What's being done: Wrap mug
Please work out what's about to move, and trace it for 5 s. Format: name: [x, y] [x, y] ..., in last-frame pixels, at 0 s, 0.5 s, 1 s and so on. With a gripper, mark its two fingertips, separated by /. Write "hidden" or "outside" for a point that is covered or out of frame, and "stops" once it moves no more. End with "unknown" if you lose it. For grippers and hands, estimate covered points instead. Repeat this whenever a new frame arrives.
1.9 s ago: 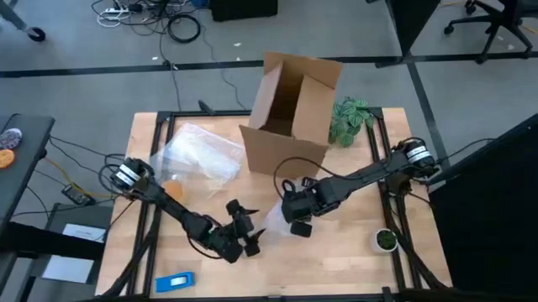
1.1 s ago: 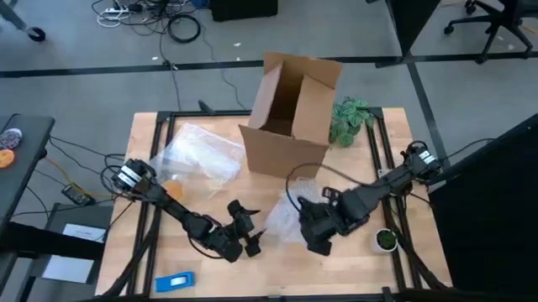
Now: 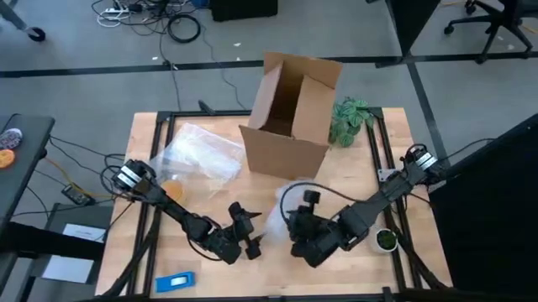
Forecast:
left gripper: [262, 213]/[266, 232] [254, 218]/[258, 239] [251, 221]/[255, 243] [265, 219]/[271, 238] [268, 220]/[274, 238] [273, 219]/[279, 236] [276, 218]/[282, 235] [280, 222]/[286, 239] [277, 223]/[282, 243] [289, 226]/[291, 248] [293, 221]/[297, 241]
right gripper: [292, 211]/[287, 228] [277, 209]/[275, 221] [265, 209]/[265, 217] [269, 212]/[269, 219] [288, 207]/[288, 212] [286, 208]/[285, 212] [294, 204]/[293, 209] [292, 209]/[292, 213] [289, 214]/[290, 217] stops

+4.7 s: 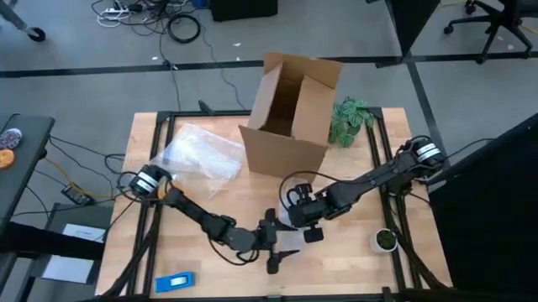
left gripper: [298, 230]/[300, 251] [289, 215]/[295, 234] [280, 208]/[290, 226] [276, 213]/[283, 232] [280, 214]/[290, 232] [279, 213]/[288, 231] [261, 214]/[269, 234] [239, 211]/[247, 230] [237, 210]/[246, 228] [237, 210]/[247, 227] [240, 213]/[249, 232]
right gripper: [290, 214]/[291, 217] [291, 215]/[292, 219] [292, 216]/[293, 220] [292, 216]/[293, 220] [292, 216]/[293, 220] [291, 216]/[292, 219] [291, 215]/[292, 218] [293, 209]/[293, 217] [296, 216]/[300, 232] stops

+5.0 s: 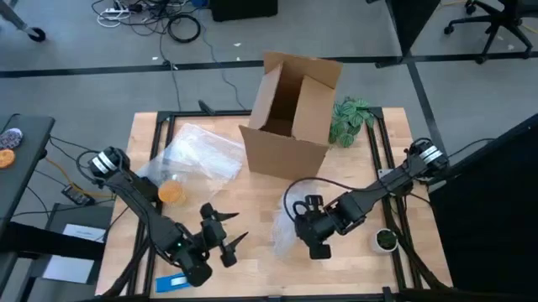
bubble-wrapped orange mug: [293, 219] [293, 219] [293, 219] [293, 219] [294, 219] [295, 220] [289, 219] [287, 217] [282, 155] [286, 93] [326, 95]
left gripper: [240, 213]/[249, 232] [240, 215]/[248, 234] [242, 217]/[249, 235] [246, 217]/[253, 235] [248, 218]/[256, 235] [250, 218]/[258, 236] [250, 217]/[258, 234] [242, 229]/[246, 249] [235, 228]/[240, 247] [229, 216]/[236, 234] [225, 180]/[235, 195]
right gripper: [296, 216]/[298, 234] [295, 217]/[297, 235] [294, 217]/[296, 234] [293, 217]/[295, 233] [293, 220]/[296, 233] [294, 225]/[297, 233] [286, 223]/[288, 229] [281, 224]/[282, 230] [286, 169]/[286, 176] [299, 112]/[297, 119] [329, 102]/[328, 109]

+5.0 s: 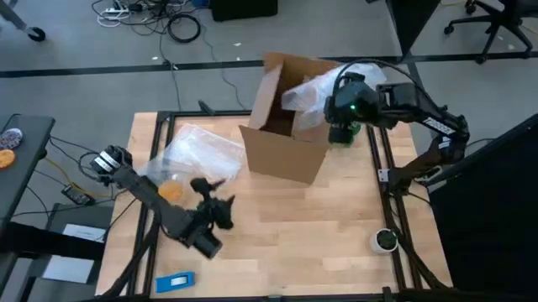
bubble-wrapped orange mug: [326, 95] hidden hidden hidden hidden hidden [303, 138] [299, 134] [299, 134] [299, 134] [300, 130]
open cardboard box: [291, 117] [300, 119] [308, 120] [308, 122] [306, 118] [310, 121] stops
left gripper: [225, 180]/[235, 195] [224, 164]/[234, 177] [222, 147]/[234, 160] [222, 145]/[234, 157] [222, 145]/[233, 157] [221, 145]/[232, 157] [222, 151]/[235, 164] [225, 184]/[233, 202] [227, 190]/[235, 207] [230, 196]/[237, 212] [229, 196]/[237, 211]
right gripper: [329, 102]/[328, 109] [311, 110]/[310, 117] [294, 118]/[293, 124] [287, 128]/[286, 134] [283, 127]/[282, 134] [290, 121]/[291, 139] [306, 115]/[308, 137] [303, 204]/[312, 219] [297, 199]/[307, 210] [291, 194]/[303, 200] [288, 185]/[299, 188]

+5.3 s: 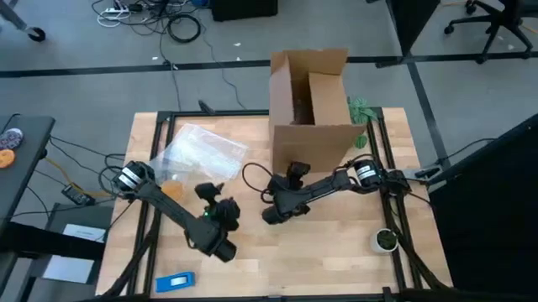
clear bubble wrap sheet: [195, 163] [195, 163] [197, 163] [208, 169] [224, 182] [229, 190] [235, 217] [265, 226] [271, 232] stops
left gripper: [224, 183]/[233, 197] [224, 184]/[237, 192] [208, 191]/[224, 200] [223, 200]/[227, 202] [243, 206]/[246, 206] [235, 211]/[239, 212] [240, 215]/[248, 223] [243, 197]/[249, 212] [258, 218]/[258, 238] [263, 224]/[264, 243] [261, 218]/[262, 230]
right gripper: [293, 170]/[299, 172] [291, 198]/[295, 200] [297, 194]/[300, 195] [292, 197]/[297, 200] [283, 204]/[290, 208] [261, 209]/[272, 217] [256, 216]/[261, 221] [271, 225]/[273, 228] [274, 230]/[276, 233] [276, 232]/[278, 235] [279, 232]/[282, 234]

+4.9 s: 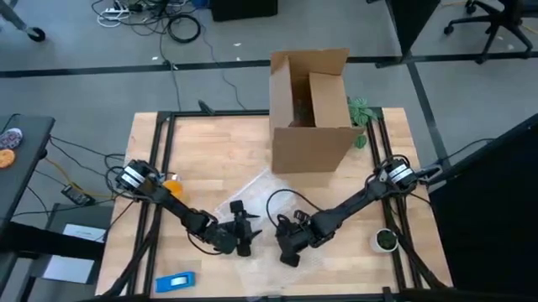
clear bubble wrap sheet: [267, 232] [267, 232] [267, 232] [267, 232] [269, 231] [258, 214] [251, 208] [246, 205] stops
left gripper: [261, 216]/[262, 231] [261, 223]/[261, 226] [259, 224]/[260, 234] [257, 224]/[258, 230] [241, 200]/[241, 203] [211, 153]/[212, 155] [206, 133]/[207, 136] [189, 123]/[196, 131] [176, 148]/[190, 159] [171, 164]/[186, 177] [167, 174]/[183, 188]
right gripper: [279, 232]/[282, 234] [281, 233]/[283, 236] [281, 233]/[283, 236] [281, 233]/[283, 236] [283, 232]/[285, 238] [289, 226]/[291, 240] [290, 226]/[292, 242] [292, 224]/[293, 240] [293, 229]/[295, 243] [286, 216]/[292, 229] [280, 201]/[288, 213]

